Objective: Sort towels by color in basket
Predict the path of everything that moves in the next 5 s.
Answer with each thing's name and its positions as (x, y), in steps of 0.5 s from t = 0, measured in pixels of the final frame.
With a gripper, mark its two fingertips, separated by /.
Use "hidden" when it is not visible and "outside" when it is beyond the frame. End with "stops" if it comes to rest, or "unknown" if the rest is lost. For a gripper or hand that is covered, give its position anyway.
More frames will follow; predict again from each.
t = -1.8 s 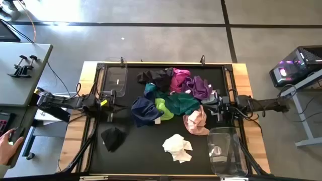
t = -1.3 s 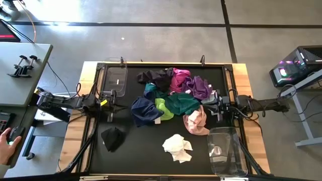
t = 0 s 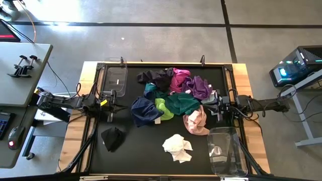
navy blue towel: (146, 112) (146, 112) (146, 112) (146, 112) (146, 112) (146, 112) (146, 111) (146, 110) (145, 108) (142, 112) (136, 141)
left gripper: (128, 107)/(128, 108) (126, 105)/(126, 106) (126, 103)/(126, 104) (133, 103)/(133, 104) (143, 105)/(143, 107) (149, 108)/(146, 115) (150, 108)/(147, 120) (149, 109)/(148, 116) (145, 110)/(145, 112) (138, 111)/(138, 114) (125, 134)/(124, 137)

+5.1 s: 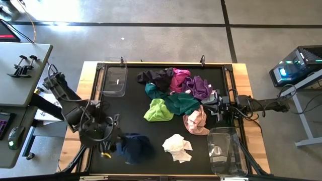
navy blue towel: (135, 148) (137, 114) (126, 77) (112, 63) (110, 67) (112, 77) stops
left gripper: (122, 139)/(121, 141) (128, 110)/(128, 112) (116, 75)/(117, 77) (107, 60)/(109, 62) (109, 64)/(111, 65) (111, 76)/(113, 78) (114, 76)/(116, 78) (114, 72)/(120, 76) (113, 69)/(120, 74) (114, 72)/(121, 76) (114, 73)/(121, 77)

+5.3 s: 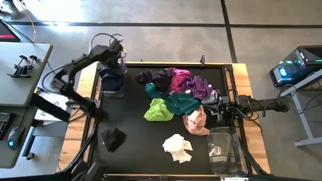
navy blue towel: (112, 78) (113, 78) (114, 79) (114, 79) (114, 79) (117, 79) stops
left gripper: (113, 71)/(120, 75) (113, 75)/(120, 80) (117, 82)/(122, 85) (117, 81)/(121, 84) (116, 78)/(120, 81) (121, 80)/(125, 83) (119, 78)/(123, 81) (120, 80)/(124, 83) (121, 82)/(124, 85) (121, 84)/(125, 87) (124, 83)/(127, 86)

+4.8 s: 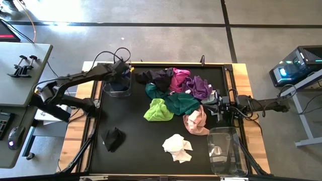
lime green towel: (159, 111) (159, 111) (159, 111) (159, 111) (159, 111) (159, 110) (159, 110) (160, 111) (160, 117) (157, 121) (161, 123)
left gripper: (122, 82)/(126, 85) (126, 83)/(128, 87) (125, 81)/(127, 85) (131, 95)/(132, 98) (138, 106)/(137, 109) (144, 108)/(144, 111) (151, 109)/(150, 112) (155, 112)/(155, 114) (153, 116)/(152, 118) (151, 121)/(151, 123) (151, 119)/(151, 123)
right gripper: (202, 105)/(202, 104) (202, 105)/(202, 104) (202, 105)/(202, 104) (202, 105)/(202, 104) (202, 106)/(202, 104) (202, 108)/(202, 106) (202, 110)/(201, 108) (197, 113)/(196, 111) (174, 118)/(174, 113) (156, 124)/(156, 116) (161, 122)/(161, 120)

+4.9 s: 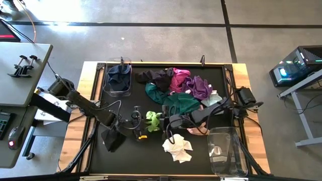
lime green towel: (155, 121) (186, 132) (213, 145) (225, 154) (225, 158) (224, 156) (224, 154) (223, 152) stops
left gripper: (151, 121)/(151, 124) (149, 111)/(149, 117) stops
right gripper: (154, 120)/(154, 117) (189, 132)/(188, 129) (214, 145)/(214, 143) (222, 154)/(221, 150) (219, 158)/(217, 151) (214, 153)/(214, 146) (215, 155)/(215, 149) (217, 157)/(215, 151) (216, 158)/(215, 152) (214, 155)/(213, 149) (212, 153)/(211, 147)

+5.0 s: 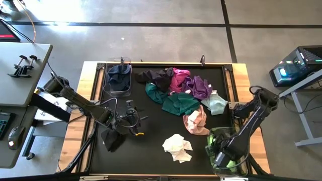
right gripper: (212, 153)/(211, 147) (215, 154)/(214, 148) (218, 155)/(217, 149) (218, 153)/(217, 148) (218, 152)/(217, 147) (216, 149)/(216, 144) (214, 149)/(214, 144) (213, 145)/(213, 140) (198, 140)/(198, 135) (179, 135)/(179, 130) (170, 119)/(171, 114)

